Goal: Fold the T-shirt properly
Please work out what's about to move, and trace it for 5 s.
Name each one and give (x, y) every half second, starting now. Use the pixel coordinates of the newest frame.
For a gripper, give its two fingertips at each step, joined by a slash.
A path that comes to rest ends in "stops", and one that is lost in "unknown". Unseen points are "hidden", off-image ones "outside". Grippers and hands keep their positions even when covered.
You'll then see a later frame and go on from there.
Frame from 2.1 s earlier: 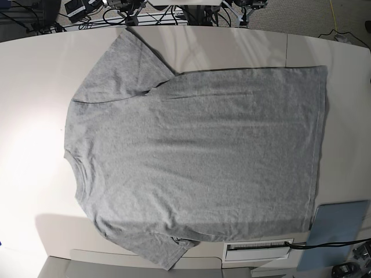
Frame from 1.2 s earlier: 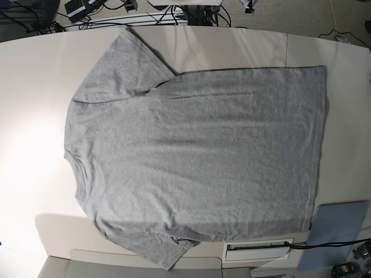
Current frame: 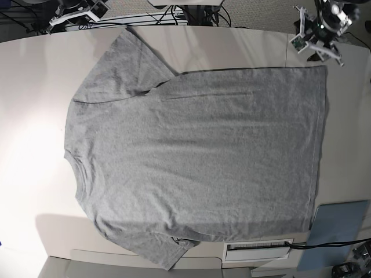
gray T-shirt: (194, 150) (193, 151) (193, 151) (192, 152) (192, 152) (192, 152) (192, 153) (192, 152) (190, 142) (187, 132) (185, 127)
robot's left gripper: (310, 62)/(300, 49) (311, 90)/(301, 75) (310, 94)/(302, 80) (303, 82)/(302, 81) (298, 83)/(297, 82) (298, 83)/(297, 81) (298, 83)/(297, 81) (298, 83)/(297, 82) (293, 73)/(292, 72) (304, 50)/(303, 48) (311, 59)/(310, 57)
robot's right gripper: (104, 10)/(99, 15) (103, 18)/(92, 31) (94, 46)/(84, 59) (88, 45)/(82, 59) (96, 44)/(93, 58) (108, 58)/(106, 71) (119, 63)/(116, 76) (111, 77)/(109, 83) (93, 73)/(93, 74) (92, 31)/(91, 32) (82, 56)/(81, 57)

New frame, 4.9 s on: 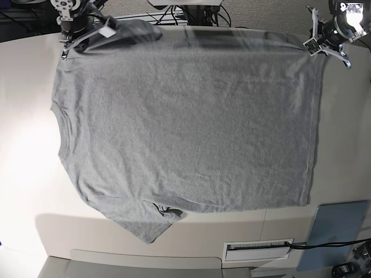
gray T-shirt: (185, 125) (185, 135) (185, 143) (184, 148) (184, 148) (184, 148) (184, 148) (182, 140) (182, 122) (182, 104) (182, 104)
robot's left gripper: (311, 55)/(310, 53) (316, 78)/(315, 77) (314, 101)/(313, 100) (306, 115)/(305, 114) (310, 120)/(303, 115) (310, 120)/(295, 113) (295, 109)/(294, 109) (286, 86)/(285, 86) (287, 49)/(286, 49) (292, 54)/(292, 54) (322, 97)/(303, 91)
robot's right gripper: (86, 41)/(86, 42) (86, 78)/(85, 79) (86, 103)/(85, 104) (92, 116)/(91, 117) (92, 117)/(89, 121) (80, 119)/(71, 126) (83, 114)/(82, 114) (79, 87)/(79, 87) (83, 47)/(82, 48) (68, 47)/(68, 47) (44, 93)/(35, 96)

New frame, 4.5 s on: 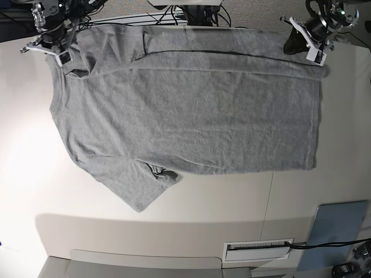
gray T-shirt: (182, 104) (182, 104) (182, 104) (182, 104) (182, 104) (182, 104) (182, 104) (182, 104) (182, 100) (182, 94) (182, 82)
robot's left gripper: (292, 54)/(292, 54) (322, 97)/(303, 91) (323, 156)/(307, 157) (319, 161)/(303, 165) (302, 161)/(300, 161) (301, 161)/(300, 161) (301, 160)/(300, 161) (300, 161)/(299, 161) (302, 168)/(301, 168) (300, 145)/(299, 145) (323, 133)/(322, 132)
robot's right gripper: (68, 47)/(68, 47) (44, 93)/(35, 96) (84, 123)/(70, 127) (95, 117)/(80, 123) (94, 129)/(79, 134) (92, 167)/(81, 171) (84, 161)/(73, 165) (80, 164)/(80, 164) (78, 168)/(77, 169) (62, 146)/(61, 146) (62, 117)/(61, 118)

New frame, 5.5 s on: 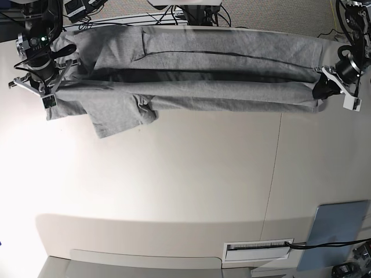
robot's left gripper: (320, 99)/(318, 99) (319, 90)/(317, 89) (321, 90)/(311, 87) (322, 89)/(312, 86) (322, 88)/(312, 85) (322, 87)/(312, 85) (322, 87)/(313, 84) (322, 88)/(313, 85) (322, 88)/(313, 85) (323, 90)/(313, 87) (324, 83)/(314, 83)
robot's right gripper: (64, 88)/(63, 89) (66, 70)/(65, 70) (72, 66)/(59, 73) (89, 108)/(76, 112) (114, 116)/(102, 120) (110, 124)/(109, 125) (129, 60)/(128, 60) (144, 37)/(143, 38) (148, 31)/(141, 41) (138, 49)/(130, 59) (121, 61)/(111, 70)

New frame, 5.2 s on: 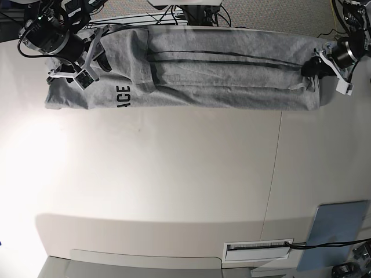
gray T-shirt: (183, 68) (184, 71) (186, 73) (171, 72) stops
robot's left gripper: (314, 77)/(306, 76) (331, 97)/(328, 97) (290, 103)/(287, 102) (212, 84)/(209, 82) (199, 92)/(186, 77) (227, 98)/(211, 86) (192, 73)/(185, 56) (237, 120)/(223, 109) (238, 118)/(225, 108) stops
robot's right gripper: (121, 60)/(111, 70) (115, 65)/(105, 74) (108, 74)/(98, 83) (104, 77)/(93, 85) (104, 78)/(93, 86) (104, 77)/(93, 85) (104, 78)/(93, 86) (79, 75)/(69, 78) (91, 64)/(80, 67) (100, 64)/(88, 67) (91, 76)/(79, 78)

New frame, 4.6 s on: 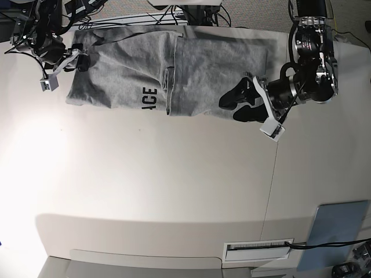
gray T-shirt: (168, 71) (168, 71) (169, 71) (131, 77) (155, 79) (171, 80) (175, 80) (176, 81) (176, 81) (176, 81) (184, 80)
robot's left gripper: (239, 118)/(226, 108) (239, 118)/(226, 107) (241, 117)/(227, 107) (256, 108)/(241, 100) (235, 88)/(221, 81) (215, 87)/(200, 79) (218, 92)/(204, 84) (260, 105)/(244, 99) (225, 78)/(214, 69) (203, 68)/(192, 61) (210, 64)/(210, 63)
robot's right gripper: (100, 65)/(88, 68) (94, 75)/(83, 76) (109, 68)/(103, 70) (70, 91)/(68, 91) (134, 98)/(132, 99) (211, 83)/(209, 85) (230, 65)/(220, 77) (201, 89)/(190, 99) (97, 116)/(84, 120) (91, 116)/(78, 120) (91, 116)/(78, 120)

